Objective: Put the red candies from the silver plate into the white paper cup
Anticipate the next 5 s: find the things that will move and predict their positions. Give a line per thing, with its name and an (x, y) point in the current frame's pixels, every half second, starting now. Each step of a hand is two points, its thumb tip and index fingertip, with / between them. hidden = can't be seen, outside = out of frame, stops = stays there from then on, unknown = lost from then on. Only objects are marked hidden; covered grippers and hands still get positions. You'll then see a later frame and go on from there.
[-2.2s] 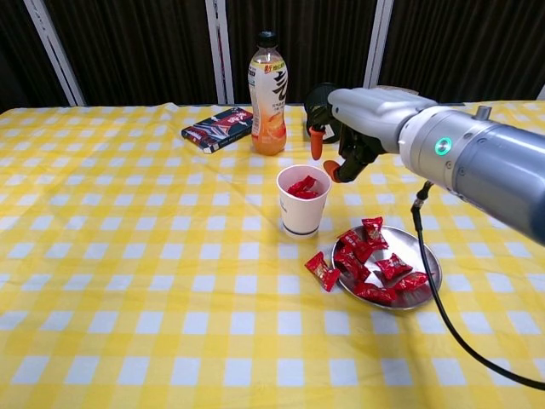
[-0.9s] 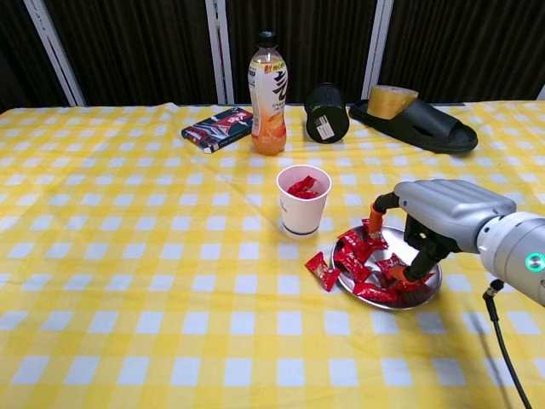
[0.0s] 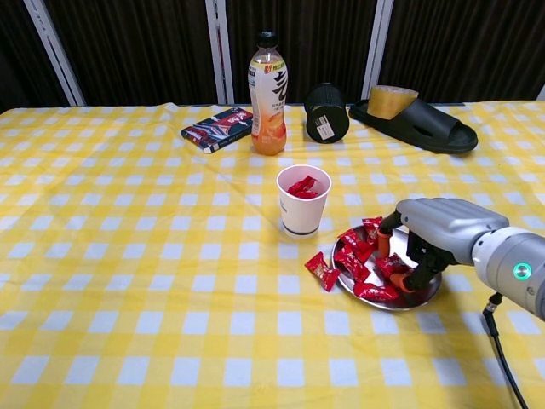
red wrapped candy: (393, 266) (391, 253) (382, 216) (348, 189) (319, 171) (311, 186) stops
five-fingered robot hand: (392, 277)/(384, 256) (389, 257)/(382, 250) (381, 219)/(374, 212) (347, 192)/(341, 185) (317, 174)/(312, 165) (310, 191)/(303, 170) (338, 209)/(323, 172) (373, 250)/(355, 210) (405, 278)/(387, 240) (417, 286)/(400, 250) (414, 286)/(399, 251)

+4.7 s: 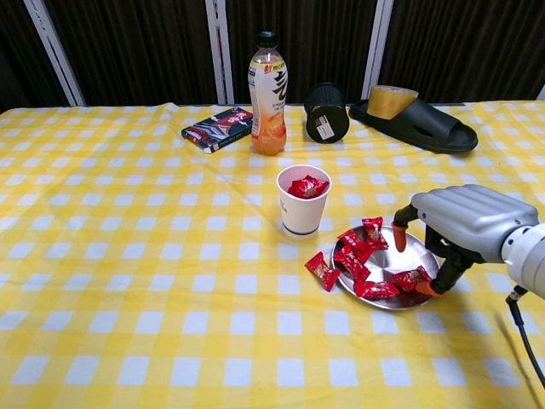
red wrapped candy: (412, 279) (413, 277) (411, 277) (406, 271) (386, 235) (349, 184) (325, 182) (316, 183) (313, 187) (313, 187) hidden
five-fingered robot hand: (417, 286)/(401, 251) (413, 286)/(399, 253) (414, 289)/(402, 263) (406, 277)/(400, 264) (386, 241)/(381, 228) (349, 192)/(344, 177) (324, 189)/(320, 175) (316, 189)/(310, 174) (314, 187)/(304, 163) (312, 203)/(296, 173) (312, 251)/(274, 193)

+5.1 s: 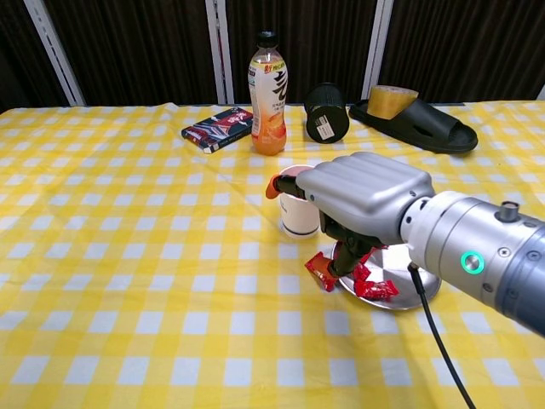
red wrapped candy: (322, 271) (322, 271) (322, 271) (324, 275) (326, 278) (336, 244) (338, 191) (327, 173) (313, 176) stops
five-fingered robot hand: (313, 262)/(269, 198) (332, 278)/(294, 229) (333, 287)/(307, 253) (333, 289)/(315, 261) (331, 288)/(321, 269) (342, 251)/(331, 237) (344, 197)/(333, 184) (331, 178)/(322, 166) (317, 180)/(309, 169) (314, 174)/(294, 145) (357, 147)/(331, 113)

